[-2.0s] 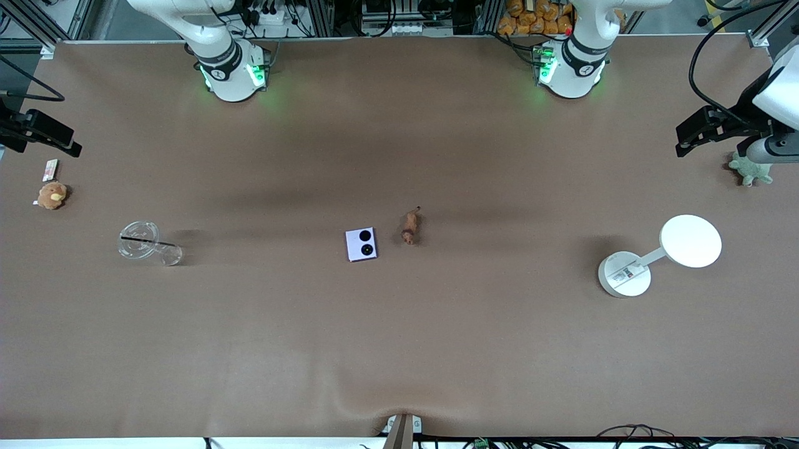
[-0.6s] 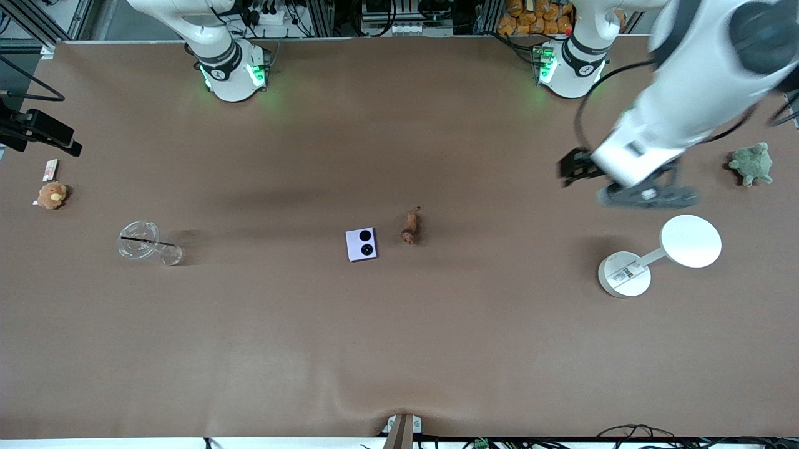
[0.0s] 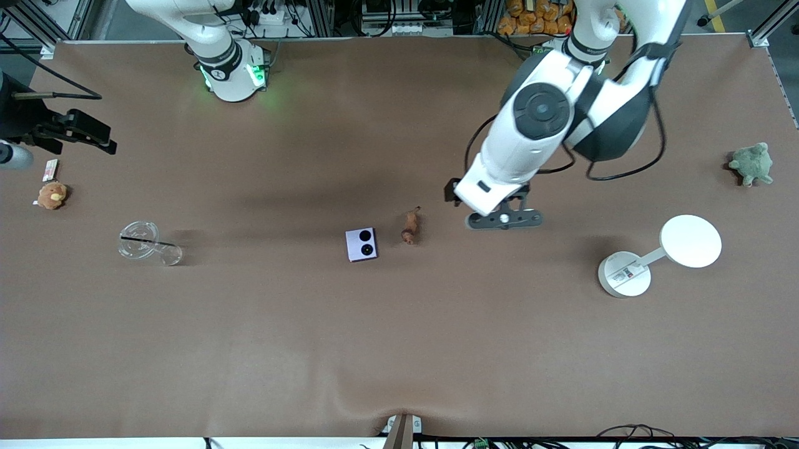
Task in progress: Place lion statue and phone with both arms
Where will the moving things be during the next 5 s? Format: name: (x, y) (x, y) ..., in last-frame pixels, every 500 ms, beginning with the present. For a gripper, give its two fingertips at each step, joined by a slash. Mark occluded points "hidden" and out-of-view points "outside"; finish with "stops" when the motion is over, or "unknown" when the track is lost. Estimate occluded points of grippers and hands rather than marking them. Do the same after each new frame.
robot's left gripper: (457, 204)/(499, 202) (415, 223)/(453, 223) (386, 230)/(421, 232) (391, 232)/(425, 234) (394, 233)/(420, 235) (401, 235)/(413, 236) (413, 243)/(426, 244) (483, 264)/(497, 262) (553, 279)/(567, 278) (579, 278)/(593, 279) (577, 272)/(590, 274)
robot's right gripper: (63, 150)/(113, 150) (85, 160)/(132, 159) (103, 177)/(148, 176) (132, 198)/(173, 197) (141, 208)/(182, 207) (177, 227)/(215, 223) (239, 245)/(274, 239) (297, 254)/(330, 245) (336, 251)/(368, 242) (341, 246)/(372, 238) (349, 245)/(380, 239)

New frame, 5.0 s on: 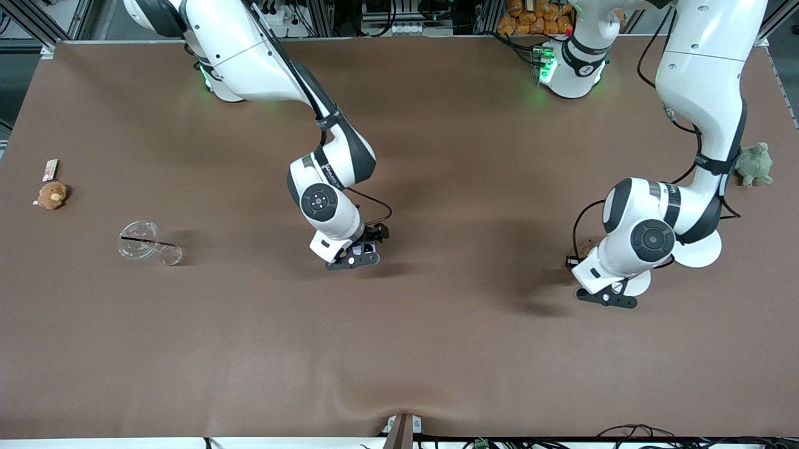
lavender folded phone: (361, 244) (361, 244) (361, 244) (359, 245) (336, 255) (275, 272) (268, 268) (260, 264) (245, 263) (219, 266) (208, 267)
robot's left gripper: (576, 272)/(590, 274) (574, 271)/(588, 273) (578, 273)/(592, 275) (578, 273)/(592, 275) (571, 272)/(600, 276) (577, 272)/(615, 278) (577, 254)/(620, 261) (567, 238)/(614, 244) (541, 230)/(586, 236) (509, 222)/(554, 225) (533, 222)/(580, 223)
robot's right gripper: (349, 245)/(380, 239) (344, 248)/(375, 243) (346, 246)/(377, 241) (350, 247)/(376, 243) (329, 258)/(358, 256) (246, 275)/(276, 274) (241, 286)/(271, 285) (257, 269)/(289, 263) (210, 267)/(243, 264) (187, 270)/(216, 269) (195, 265)/(222, 265)

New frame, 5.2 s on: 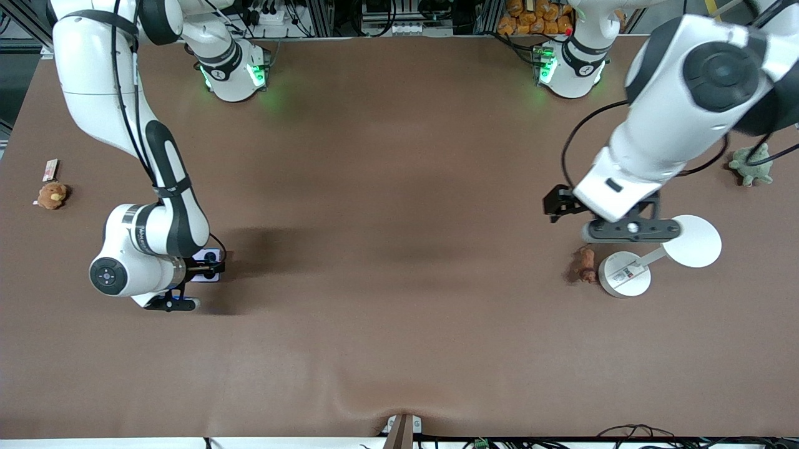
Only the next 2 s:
robot's left gripper: (554, 220)/(603, 220) (593, 211)/(646, 209) (672, 176)/(731, 175) (672, 152)/(726, 150) (652, 136)/(705, 137)
robot's right gripper: (192, 265)/(220, 265) (172, 269)/(206, 270) (101, 232)/(142, 229) (62, 170)/(106, 168) (49, 153)/(95, 152)

